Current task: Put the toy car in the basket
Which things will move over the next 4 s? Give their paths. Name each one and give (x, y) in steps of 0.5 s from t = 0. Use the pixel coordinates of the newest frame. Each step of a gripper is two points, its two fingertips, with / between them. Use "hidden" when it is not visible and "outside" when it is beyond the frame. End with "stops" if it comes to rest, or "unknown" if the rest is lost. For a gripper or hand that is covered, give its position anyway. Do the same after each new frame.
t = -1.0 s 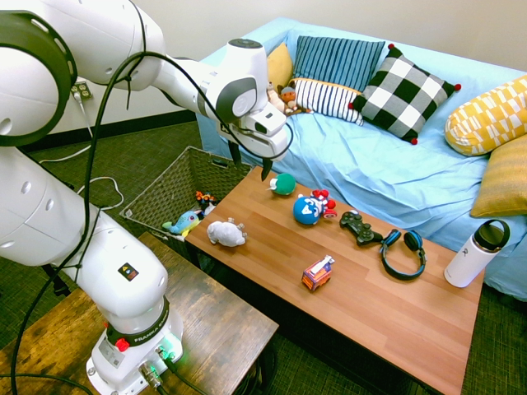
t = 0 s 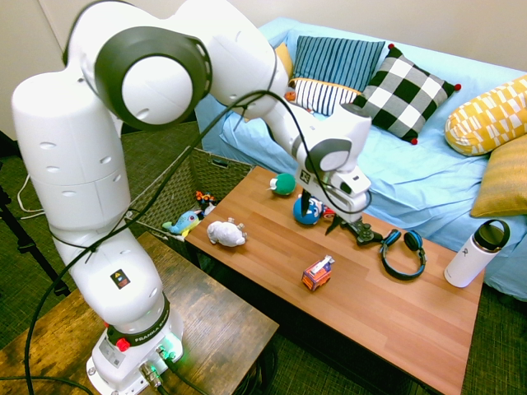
orange toy fire truck: (318, 274) (318, 274) (318, 274) (318, 274) (316, 268) (314, 260) (312, 251) (247, 208) (181, 165)
gripper: (324, 228)/(303, 211) (338, 268)/(316, 248) (334, 276)/(314, 258) (330, 275)/(310, 258) (329, 276)/(310, 259) (325, 271)/(314, 262) (321, 247)/(310, 238) (231, 168)/(220, 163) (188, 162)/(178, 159)

